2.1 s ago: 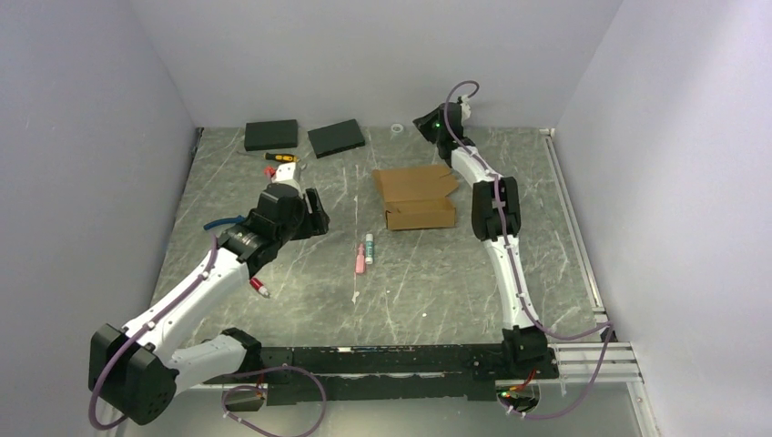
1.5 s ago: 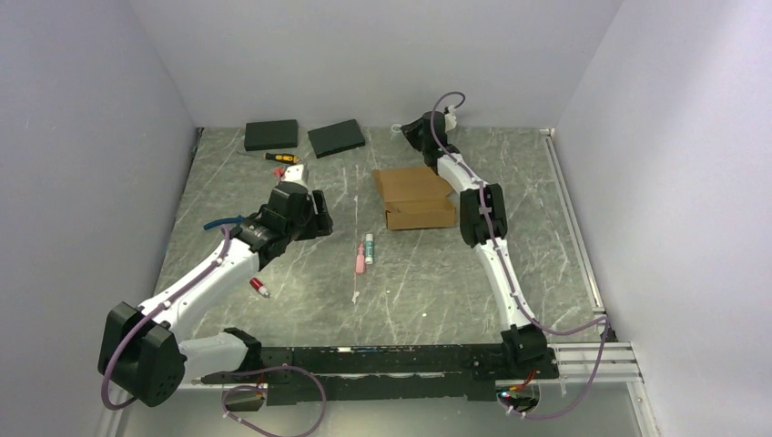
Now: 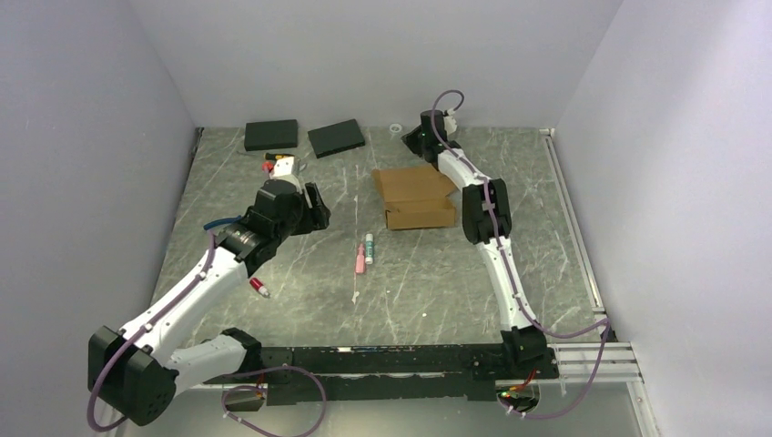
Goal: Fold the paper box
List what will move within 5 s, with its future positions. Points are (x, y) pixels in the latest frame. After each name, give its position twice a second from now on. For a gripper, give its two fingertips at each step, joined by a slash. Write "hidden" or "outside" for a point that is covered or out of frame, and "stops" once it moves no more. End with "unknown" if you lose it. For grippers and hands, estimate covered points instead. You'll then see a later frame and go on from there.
small clear tape roll: (396, 128) (396, 128) (394, 128) (388, 131) (381, 141) (375, 155) (375, 156) (375, 156) (374, 156) (387, 154) (435, 158)
robot's right gripper: (405, 138)/(406, 141) (404, 131)/(407, 136) (404, 130)/(405, 132) (398, 133)/(398, 134) (386, 146)/(386, 147) (387, 155)/(392, 158) (385, 151)/(391, 154) (381, 152)/(388, 155) (379, 157)/(382, 159) (394, 157)/(397, 158) (449, 155)/(451, 156)

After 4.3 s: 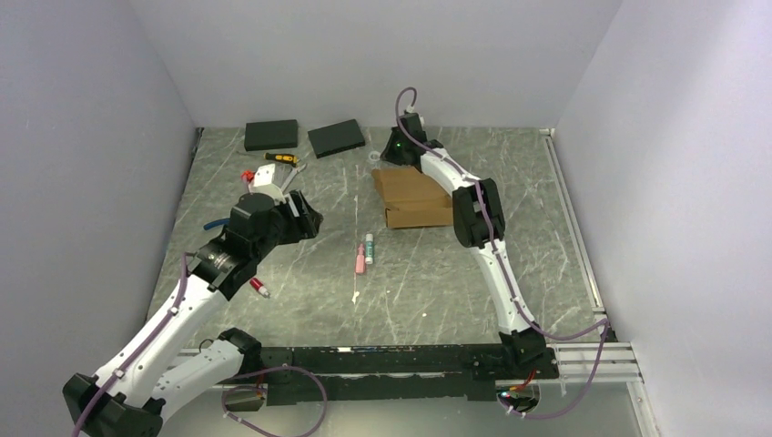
small clear tape roll: (374, 156) (419, 156) (468, 162) (478, 169) (478, 169) (478, 169) (481, 176) (480, 183) stops
robot's left gripper: (296, 219)/(320, 215) (299, 220)/(323, 216) (307, 222)/(329, 218) (306, 224)/(328, 221) (304, 226)/(326, 223) (302, 228)/(324, 225) stops
robot's right gripper: (384, 158)/(386, 159) (433, 153)/(435, 155) (477, 164)/(480, 165) (483, 170)/(491, 172) (480, 170)/(489, 172) (479, 172)/(486, 172) (486, 176)/(487, 175) (481, 175)/(482, 175) (475, 182)/(480, 181) (471, 193)/(477, 191) (468, 192)/(476, 189)

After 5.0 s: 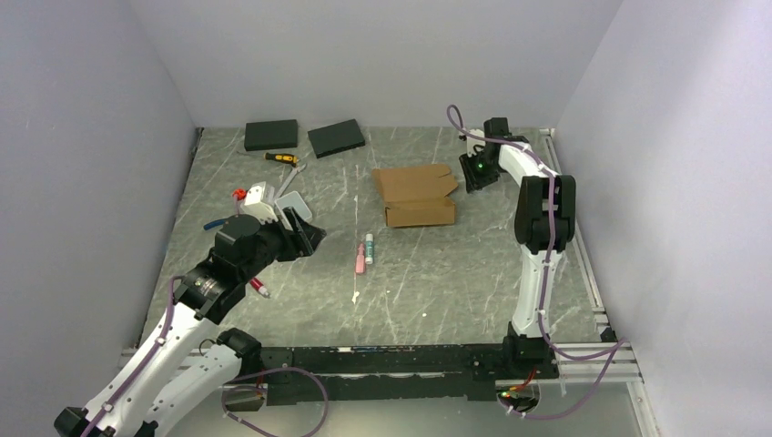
small clear tape roll: (478, 186) (478, 186) (478, 187) (478, 187) (481, 193) (478, 186) (455, 179) (441, 191) (410, 214) stops
robot's left gripper: (302, 234)/(323, 231) (301, 234)/(323, 231) (300, 235)/(322, 231) (299, 236)/(320, 232) (299, 236)/(320, 233) (299, 236)/(320, 233) (300, 237)/(321, 233) (299, 237)/(321, 233) (304, 238)/(325, 235) (331, 247)/(352, 243) (360, 225)/(384, 224)
robot's right gripper: (468, 191)/(475, 188) (470, 191)/(478, 188) (471, 193)/(476, 190) (473, 193)/(476, 191) (475, 195)/(477, 194) (473, 186)/(475, 186) (447, 177)/(449, 176) (434, 193)/(434, 193) (431, 241)/(431, 241) (430, 236)/(430, 235) (429, 234)/(429, 234)

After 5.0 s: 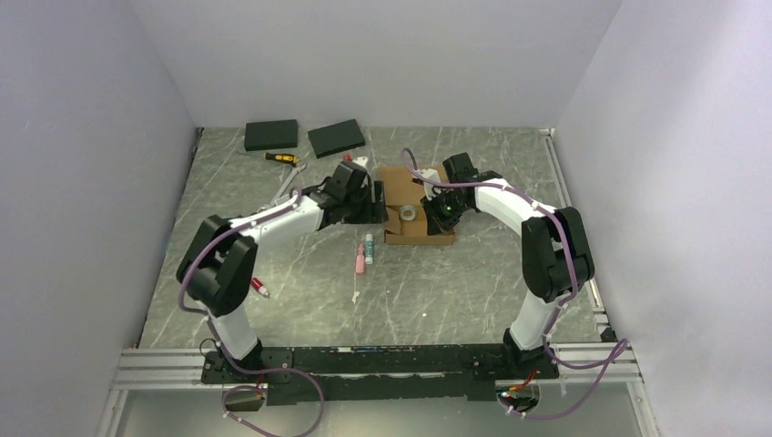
small clear tape roll: (408, 214) (401, 217) (399, 229) (401, 238) stops
robot's left gripper: (364, 219)/(387, 218) (378, 225)/(384, 225) (383, 229)/(383, 229) (378, 229)/(383, 229) (376, 226)/(386, 228) (376, 220)/(385, 221) (379, 222)/(379, 222) (379, 223)/(379, 223) (378, 222)/(382, 223) stops
robot's right gripper: (429, 234)/(429, 234) (429, 235)/(429, 234) (428, 209)/(447, 191) (440, 224)/(456, 220) (441, 222)/(456, 217) (441, 222)/(455, 217) (436, 227)/(451, 220) stops

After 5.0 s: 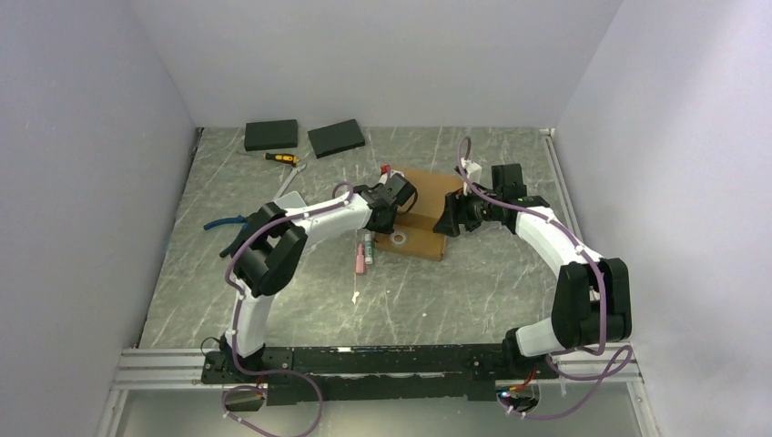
small pink bottle: (359, 260) (359, 260) (359, 260) (359, 260) (359, 260) (359, 260) (359, 260) (359, 260) (359, 259) (356, 256) (370, 239)
robot's left gripper: (373, 226)/(381, 228) (377, 228)/(378, 228) (377, 229)/(378, 229) (375, 228)/(379, 229) (370, 226)/(379, 228) (355, 229)/(371, 232) (344, 256)/(358, 255) (350, 259)/(362, 257) (353, 260)/(367, 259) (354, 259)/(357, 259) (346, 248)/(350, 248)

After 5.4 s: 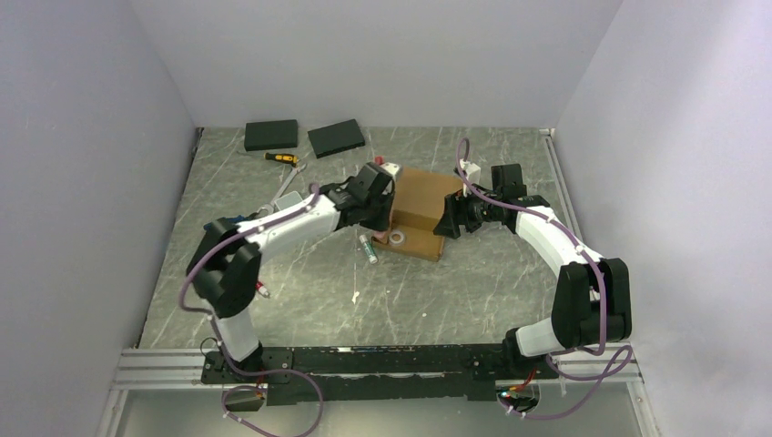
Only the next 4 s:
small pink bottle: (381, 226) (400, 235) stops
green and white glue stick: (368, 249) (368, 249) (368, 249) (368, 249) (368, 250) (363, 252) (366, 239) (406, 223) (429, 237)
robot's left gripper: (383, 224)/(386, 225) (387, 225)/(405, 233) (351, 231)/(366, 230) (351, 251)/(359, 247) (358, 251)/(369, 245) (362, 249)/(366, 247) (364, 234)/(369, 234) (408, 217)/(412, 218) (416, 225)/(430, 226)

